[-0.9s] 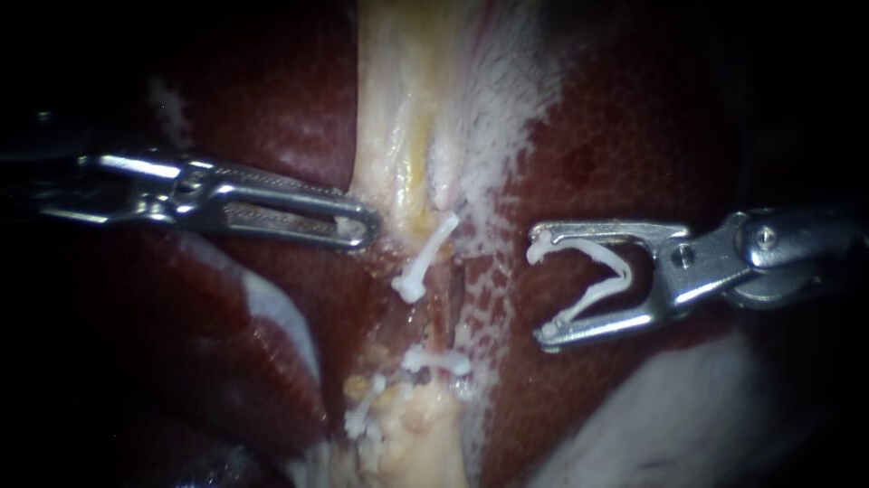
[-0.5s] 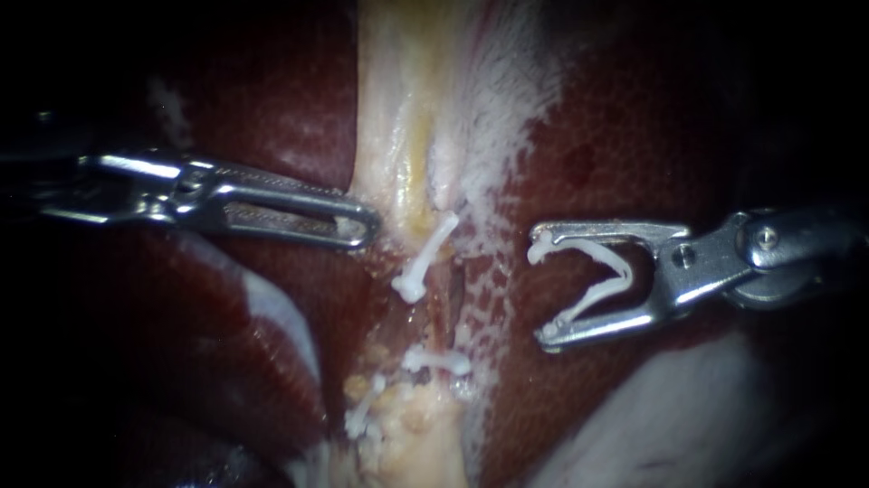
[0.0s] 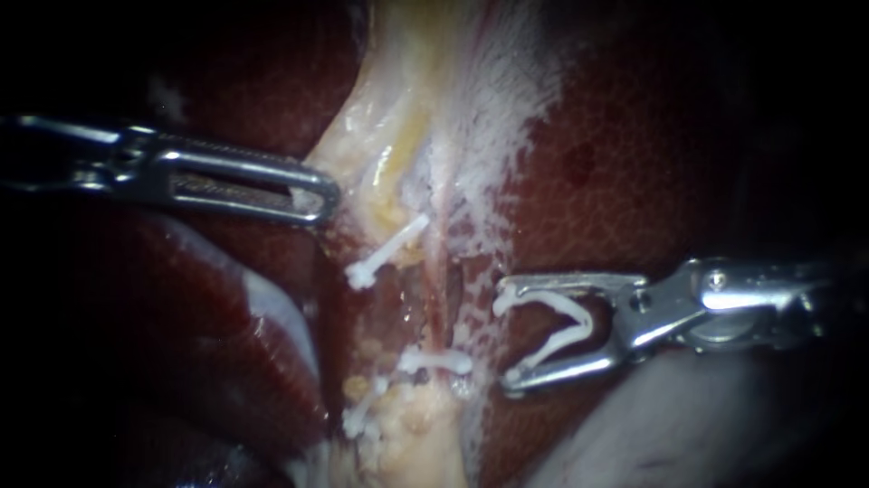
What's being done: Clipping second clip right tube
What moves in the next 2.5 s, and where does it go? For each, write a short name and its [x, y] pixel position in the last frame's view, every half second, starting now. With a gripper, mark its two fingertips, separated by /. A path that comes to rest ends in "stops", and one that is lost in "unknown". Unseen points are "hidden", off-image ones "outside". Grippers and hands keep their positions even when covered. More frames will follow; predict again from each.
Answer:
white surgical clip: [546, 331] [493, 346] [441, 361] [422, 368] [425, 369] [429, 370]
gallbladder with pale neck: [392, 136] [383, 140] [374, 145] stops
left gripper: [337, 191]/[333, 206] [318, 190]/[314, 206] [299, 189]/[295, 206] [292, 190]/[288, 208] stops
right gripper: [498, 285]/[505, 388] [451, 307]/[451, 402] [403, 329]/[398, 416] [386, 340]/[378, 420] [388, 344]/[380, 418] [390, 348]/[383, 416]

